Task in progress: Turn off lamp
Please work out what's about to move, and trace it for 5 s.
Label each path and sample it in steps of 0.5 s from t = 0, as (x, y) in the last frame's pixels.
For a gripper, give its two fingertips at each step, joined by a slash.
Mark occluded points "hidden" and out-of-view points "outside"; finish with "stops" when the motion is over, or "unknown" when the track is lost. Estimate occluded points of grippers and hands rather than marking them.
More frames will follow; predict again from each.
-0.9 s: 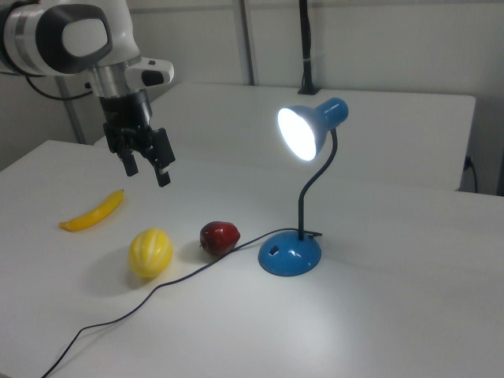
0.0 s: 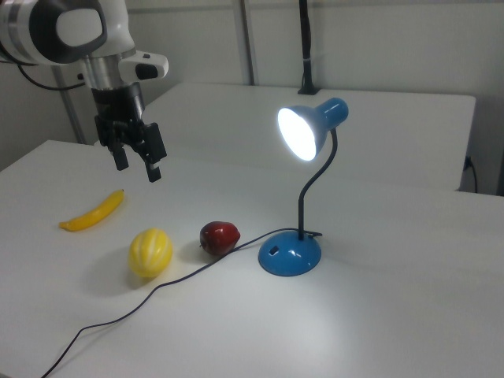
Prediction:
gripper: (172, 183)/(142, 173) (189, 192)/(161, 181) (198, 196)/(195, 195) (226, 198)/(225, 198) (263, 218)/(263, 218) (287, 241)/(286, 241) (287, 247)/(286, 246) (284, 252)/(284, 251) stops

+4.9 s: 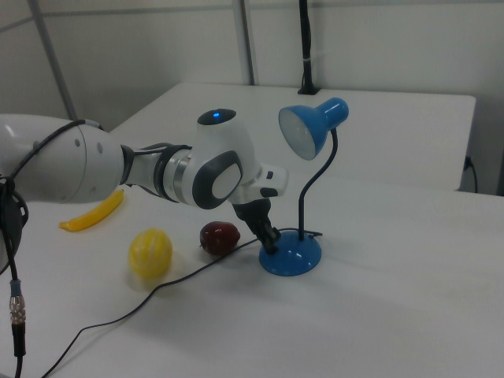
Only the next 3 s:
gripper: (286, 253)/(286, 253) (285, 255)/(284, 255) (285, 255)/(284, 255) (272, 242)/(272, 242) (203, 215)/(203, 215) (146, 198)/(138, 195) (164, 198)/(131, 188)

